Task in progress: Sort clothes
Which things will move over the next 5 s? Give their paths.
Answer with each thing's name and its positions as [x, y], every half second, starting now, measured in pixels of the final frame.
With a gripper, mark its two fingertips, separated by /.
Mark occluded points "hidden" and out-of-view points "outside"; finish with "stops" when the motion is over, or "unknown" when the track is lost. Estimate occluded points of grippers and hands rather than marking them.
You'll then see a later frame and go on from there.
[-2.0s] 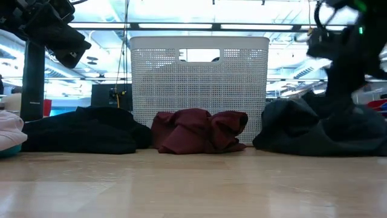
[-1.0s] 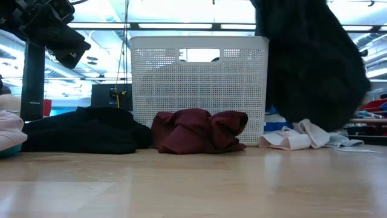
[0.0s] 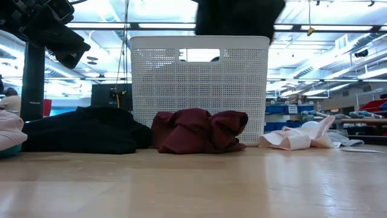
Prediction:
dark gray garment: [238, 15] [204, 38] [203, 70] [203, 78] [208, 78] stops
robot's left gripper: [88, 48]/[82, 41] [88, 48]/[82, 41] [88, 48]/[82, 42] [91, 42]/[84, 36] [97, 21]/[91, 13] [102, 30]/[98, 21] [105, 52]/[104, 46] [99, 80]/[101, 76] [83, 108]/[88, 106] [70, 123]/[76, 123] [68, 127]/[73, 127]
robot's right gripper: outside outside [193, 71]/[194, 71] [188, 114]/[189, 114] [190, 68]/[195, 70] [210, 39]/[215, 43] [246, 7]/[250, 10] [291, 12]/[299, 16] [311, 46]/[320, 49] stops

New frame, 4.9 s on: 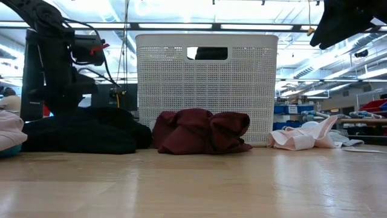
light gray sock: hidden hidden hidden hidden [132, 52] [161, 30] hidden hidden hidden hidden hidden
robot's left gripper: [67, 125]/[72, 125] [64, 144]/[68, 144] [75, 132]/[75, 132] [101, 89]/[101, 89] [138, 31]/[138, 31] [178, 30]/[178, 30] [185, 50]/[186, 49] [180, 50]/[182, 48] [141, 20]/[141, 15] [52, 54]/[50, 47] outside
robot's right gripper: [312, 45]/[320, 48] [312, 45]/[320, 48] [311, 45]/[320, 47] [312, 45]/[319, 47] [326, 45]/[333, 48] [351, 64]/[355, 71] [358, 76]/[362, 83] [343, 69]/[346, 76] stops

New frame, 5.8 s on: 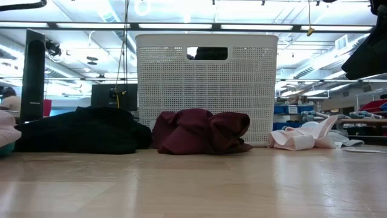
dusty pink garment: [7, 129] [7, 115] [32, 75] [61, 48] [81, 39] [157, 11] [195, 15] [204, 48] [206, 57] stops
white sock with teal stripes: hidden [2, 84] [48, 43] [83, 52] [90, 112] [93, 136] stops
robot's left gripper: outside outside outside outside outside outside outside [205, 40]/[205, 40] [222, 85]/[222, 85] [208, 50]/[210, 46] [158, 5]/outside
robot's right gripper: [345, 69]/[348, 76] [341, 70]/[345, 76] [337, 71]/[341, 77] [337, 72]/[341, 77] [337, 72]/[341, 78] [334, 73]/[338, 78] stops

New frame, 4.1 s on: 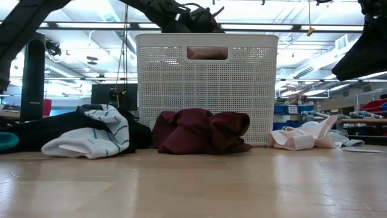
white sock with teal stripes: [93, 136] [93, 136] [93, 136] [93, 136] [92, 136] [91, 136] [74, 140] [57, 145] stops
black garment: [83, 132] [83, 132] [83, 132] [83, 132] [83, 131] [82, 130] [95, 91] [116, 36] [137, 17] [162, 30] [187, 43]
robot's left gripper: [221, 85]/[222, 83] [201, 39]/[203, 35] [146, 4]/outside [101, 54]/[100, 49] [86, 111]/[86, 108] [80, 138]/[80, 138] [104, 60]/[104, 60] outside outside [197, 7]/[197, 7] [216, 84]/[216, 83]

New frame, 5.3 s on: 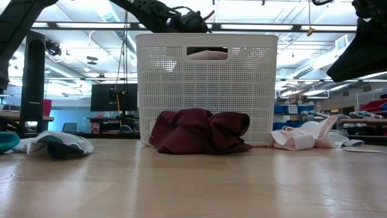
dusty pink garment: [207, 60] [207, 57] [207, 57] [207, 57] [207, 57] [207, 57] [207, 57] [207, 57] [207, 57] [212, 60] [215, 57]
black garment: [203, 51] [195, 50] [193, 50] [193, 50] [193, 50] [193, 50] [193, 50] [193, 50] [193, 50] [196, 54] [200, 50]
robot's left gripper: [212, 91]/[214, 90] [200, 42]/[201, 39] outside [103, 21]/[102, 18] [74, 110]/[74, 108] [57, 151]/[57, 151] [91, 54]/[91, 54] outside [191, 40]/[191, 40] [203, 107]/[203, 107] [200, 71]/[200, 71]

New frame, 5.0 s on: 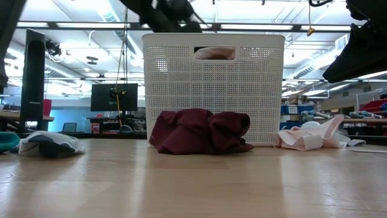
pale pink garment with band: [311, 136] [311, 136] [311, 136] [311, 136] [312, 137] [313, 138] [303, 114] [286, 75] [268, 35] [225, 25] [197, 36]
robot's left gripper: [200, 71]/[200, 71] [169, 17]/[169, 16] [130, 13]/[130, 13] [108, 16]/[108, 15] [96, 20]/[96, 20] [85, 22]/[85, 22] [82, 20]/[82, 20] [80, 19]/[80, 19] [80, 19]/[80, 19] [85, 22]/[85, 22] [85, 27]/[85, 27]
robot's right gripper: [324, 77]/[328, 81] [324, 78]/[328, 81] [323, 75]/[328, 79] [356, 79]/[370, 82] [345, 86]/[365, 86] [308, 114]/[323, 118] [321, 138]/[322, 138] [314, 48]/[314, 48] outside outside [188, 46]/[190, 47]

